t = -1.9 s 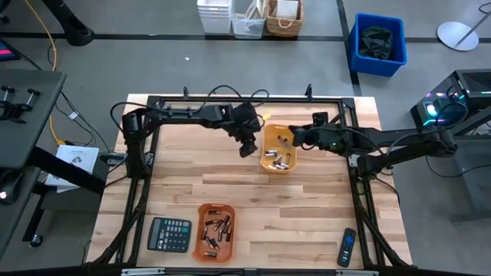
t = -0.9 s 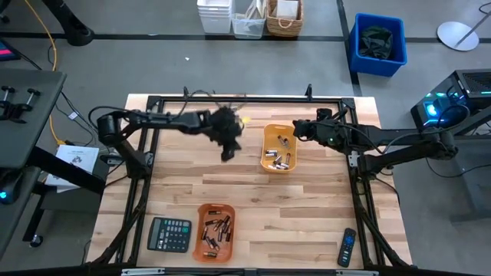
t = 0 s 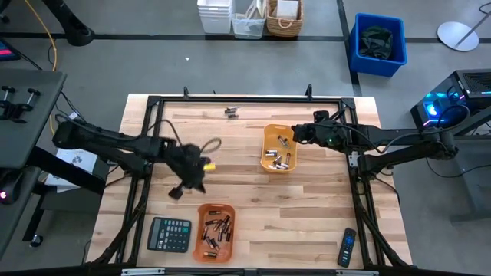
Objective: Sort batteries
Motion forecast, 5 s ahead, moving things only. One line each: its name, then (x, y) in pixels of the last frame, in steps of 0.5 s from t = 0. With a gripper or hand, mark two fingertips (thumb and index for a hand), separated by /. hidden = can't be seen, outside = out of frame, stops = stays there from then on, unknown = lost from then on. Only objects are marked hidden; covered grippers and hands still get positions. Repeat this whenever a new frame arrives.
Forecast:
orange plastic tray: (214, 233) (214, 233) (210, 223) (208, 207) stops
robot's left gripper: (204, 192)/(204, 192) (218, 218)/(218, 218) (209, 202)/(209, 202) (212, 180)/(212, 180) (228, 113)/(228, 113) (238, 107)/(241, 113) (234, 112)/(238, 119) (235, 122)/(235, 123) (244, 117)/(244, 118) (217, 167)/(216, 168) (210, 191)/(209, 195)
robot's right gripper: (292, 126)/(292, 126) (291, 132)/(291, 132) (290, 133)/(290, 133) (290, 133)/(290, 133) (293, 117)/(293, 117) (298, 107)/(298, 107) (298, 108)/(298, 108) (298, 109)/(298, 109) (295, 113)/(295, 113) (293, 116)/(293, 116) (294, 118)/(294, 118)

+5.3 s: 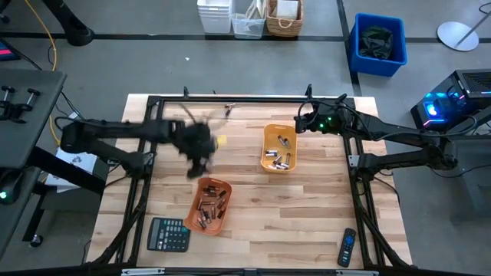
black and copper battery: (228, 112) hidden hidden hidden hidden hidden (208, 198) stops
robot's left gripper: (211, 166)/(210, 175) (227, 106)/(234, 111) (225, 110)/(231, 115) (234, 122)/(234, 123) (216, 158)/(216, 159) (204, 198)/(203, 203) (222, 122)/(225, 132) (226, 103)/(232, 109) (225, 102)/(230, 109) (227, 107)/(228, 108) (228, 108)/(228, 108)

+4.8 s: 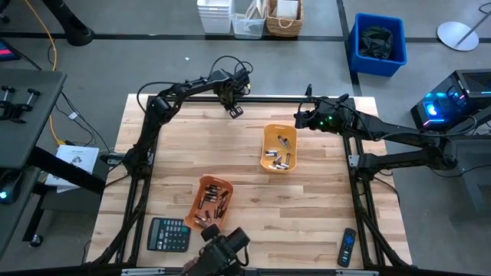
orange plastic tray: (209, 203) (209, 204) (209, 204) (209, 205) (209, 206) (210, 208) (210, 208) (209, 208) (210, 208) (217, 209) (218, 211)
black and copper battery: (209, 200) (209, 200) (209, 200) (209, 202) (210, 202) (211, 204) (211, 204) (211, 203) (211, 203) (216, 206) (215, 209)
black and copper battery: (210, 195) (210, 195) (210, 196) (210, 197) (211, 198) (212, 200) (213, 199) (213, 199) (213, 199) (218, 202) (219, 206)
human hand: (199, 259)/(204, 250) (199, 260)/(204, 250) (199, 261)/(204, 251) (201, 263)/(206, 253) (201, 263)/(206, 253) outside outside outside outside (206, 265)/(206, 255) (207, 265)/(206, 256)
robot's left gripper: (228, 107)/(228, 107) (228, 107)/(230, 108) (227, 107)/(230, 111) (229, 106)/(232, 110) (227, 108)/(231, 111) (227, 108)/(229, 111) (239, 103)/(243, 106) (233, 103)/(237, 106) (231, 105)/(234, 109) (228, 112)/(230, 116) (227, 112)/(229, 116)

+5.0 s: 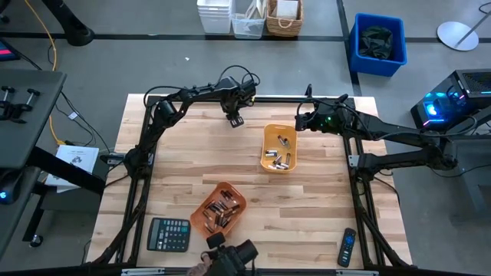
human hand: (207, 265)/(206, 256) (207, 265)/(207, 257) (200, 265)/(206, 258) (203, 270)/(209, 263) outside outside (216, 265)/(221, 232) outside outside outside outside
robot's left gripper: (227, 112)/(229, 116) (228, 113)/(228, 114) (230, 110)/(230, 110) (241, 116)/(241, 116) (240, 100)/(240, 100) (238, 96)/(238, 96) (241, 90)/(241, 90) (243, 108)/(243, 108) (236, 117)/(236, 117) (223, 103)/(223, 103) (215, 112)/(220, 115)

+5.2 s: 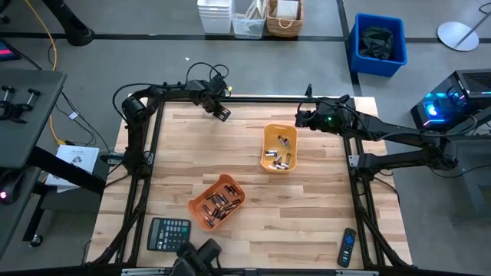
robot's left gripper: (214, 117)/(218, 119) (224, 123)/(225, 123) (269, 138)/(269, 139) (283, 147)/(285, 150) (262, 130)/(265, 139) (214, 131)/(214, 132) (206, 139)/(206, 139) (206, 140)/(206, 140) (200, 139)/(200, 139) (193, 138)/(193, 138) (192, 142)/(192, 142)
robot's right gripper: (295, 116)/(295, 116) (295, 113)/(295, 113) (306, 103)/(306, 103) (306, 104)/(306, 104) (304, 107)/(304, 107) (299, 118)/(299, 118) (299, 123)/(299, 123) (320, 128)/(320, 128) (304, 147)/(304, 147) (301, 157)/(301, 157) (302, 161)/(302, 161)

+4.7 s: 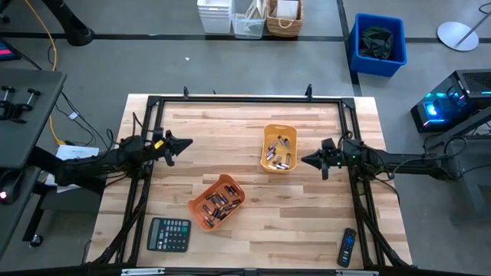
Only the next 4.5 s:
robot's left gripper: (193, 141)/(193, 141) (192, 143)/(192, 143) (192, 140)/(192, 140) (192, 141)/(192, 141) (192, 141)/(192, 141) (192, 144)/(192, 144) (193, 150)/(193, 150) stops
robot's right gripper: (301, 159)/(301, 159) (302, 161)/(302, 161) (310, 153)/(310, 153) stops

